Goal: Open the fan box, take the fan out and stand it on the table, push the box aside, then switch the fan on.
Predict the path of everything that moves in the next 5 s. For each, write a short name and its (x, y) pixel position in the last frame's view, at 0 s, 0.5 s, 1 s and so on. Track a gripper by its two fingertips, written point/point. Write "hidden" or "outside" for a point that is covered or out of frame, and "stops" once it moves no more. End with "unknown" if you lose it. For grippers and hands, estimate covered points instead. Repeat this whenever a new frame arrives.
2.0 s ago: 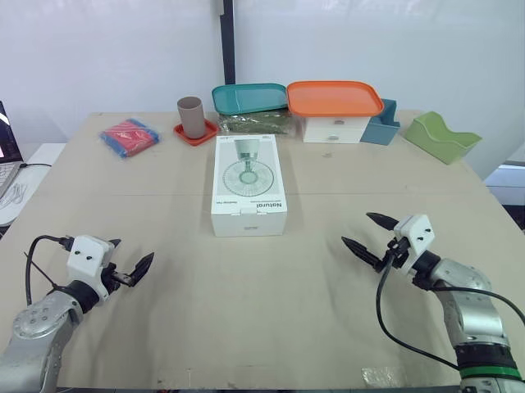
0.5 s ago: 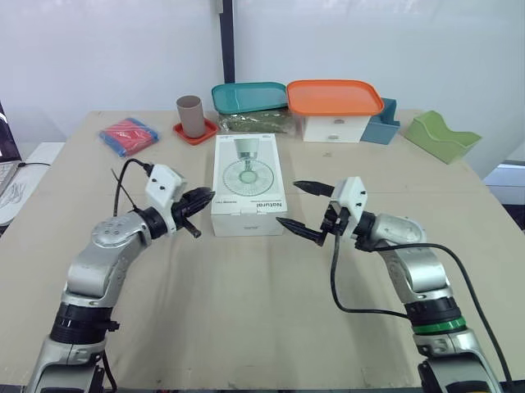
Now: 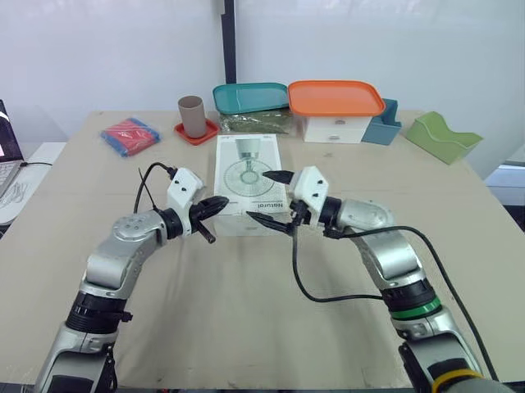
right gripper: (262, 174)/(245, 212) (255, 176)/(247, 216) (256, 175)/(249, 214) (269, 149)/(257, 191) (275, 172)/(264, 210) (272, 226)/(270, 264) (283, 223)/(273, 252) (288, 222)/(273, 246) (285, 222)/(270, 246) (281, 224)/(267, 250) (277, 230)/(265, 259)

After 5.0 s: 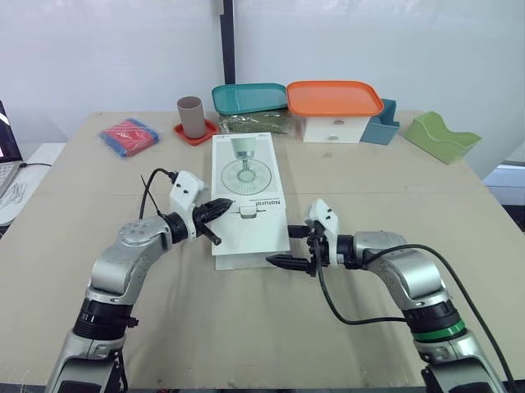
left gripper: (231, 200)/(233, 201) (230, 200)/(231, 201) (230, 200)/(231, 201) (230, 200)/(231, 201) (221, 191)/(223, 194) (213, 182)/(215, 186) (205, 174)/(207, 178) (221, 179)/(223, 181) (234, 184)/(236, 186) (235, 189)/(237, 191) (236, 189)/(238, 191)
right gripper: (277, 230)/(265, 259) (277, 229)/(267, 258) (277, 228)/(265, 256) (278, 221)/(267, 251) (275, 210)/(267, 231) (272, 199)/(267, 211) (268, 188)/(267, 192) (266, 191)/(265, 194) (264, 193)/(262, 196) (260, 200)/(259, 203) (271, 220)/(270, 223)

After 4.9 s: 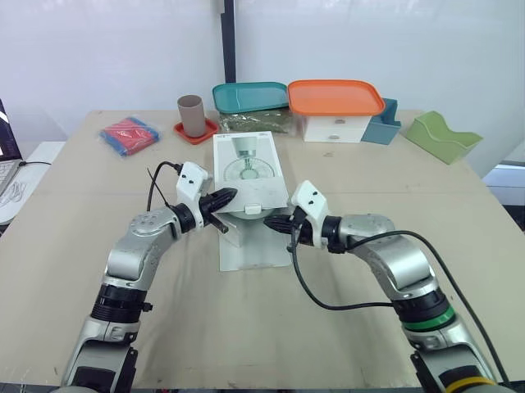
left gripper: (236, 189)/(238, 191) (236, 189)/(238, 191) (236, 189)/(238, 191) (236, 189)/(238, 191) (237, 189)/(238, 191) (237, 189)/(239, 191) (237, 190)/(239, 192) (237, 191)/(239, 193) (244, 202)/(246, 204) (255, 235)/(256, 237) (241, 238)/(243, 241)
right gripper: (265, 219)/(263, 222) (296, 223)/(294, 225) (290, 214)/(289, 217) (285, 206)/(284, 209) (283, 202)/(281, 205) (284, 202)/(282, 205) (278, 199)/(277, 202) (267, 194)/(266, 197) (258, 190)/(257, 193) stops

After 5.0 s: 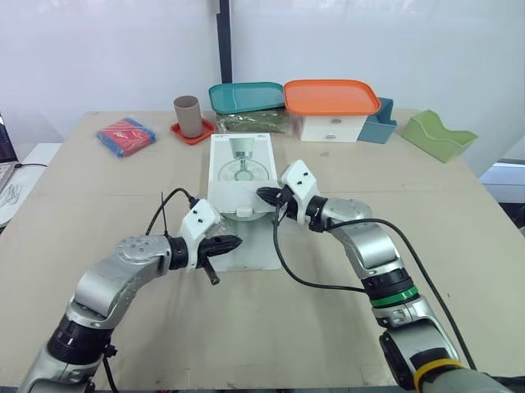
left gripper: (241, 239)/(243, 242) (239, 223)/(241, 226) (230, 225)/(232, 228) (214, 243)/(216, 245) (199, 220)/(200, 223) (197, 208)/(199, 211) (199, 206)/(201, 209) stops

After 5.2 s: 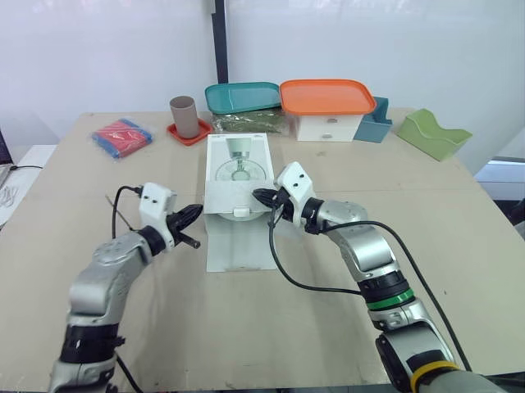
mint green desk fan: (240, 188) (240, 188) (240, 188) (240, 188) (240, 188) (240, 188) (243, 187) (243, 198) (242, 212) (243, 218) (242, 218)
left gripper: (202, 205)/(203, 207) (230, 227)/(231, 230) (246, 239)/(245, 244) (251, 231)/(248, 239) (246, 216)/(243, 224) (246, 211)/(244, 219) (245, 210)/(244, 216) (241, 230)/(239, 234) (239, 252)/(237, 255) (237, 258)/(236, 262) (220, 238)/(218, 244)
right gripper: (253, 191)/(252, 193) (249, 193)/(248, 196) (248, 195)/(247, 198) (248, 195)/(247, 198) (249, 196)/(248, 198) (248, 196)/(247, 198) (248, 196)/(247, 198) (247, 196)/(246, 199) stops

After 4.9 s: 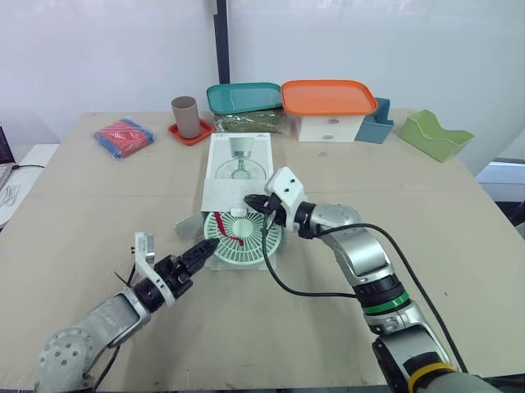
mint green desk fan: (242, 218) (241, 218) (243, 218) (239, 227) (235, 241) (237, 250) (235, 256) (233, 258) (232, 258) (235, 257) (238, 256)
left gripper: (219, 239)/(217, 245) (228, 228)/(225, 237) (231, 232)/(228, 240) (224, 243)/(221, 250) (218, 257)/(216, 264) (221, 273)/(217, 281) (203, 287)/(204, 299) (148, 269)/(169, 299) (162, 250)/(169, 291) (190, 258)/(189, 291) (212, 264)/(204, 291)
right gripper: (244, 196)/(243, 199) (243, 196)/(242, 200) (244, 196)/(243, 199) (244, 197)/(243, 200) (242, 200)/(241, 202) (240, 200)/(239, 203) (242, 199)/(241, 202) (251, 196)/(248, 202) (258, 197)/(253, 214) (279, 220)/(278, 254) (295, 239)/(299, 287)

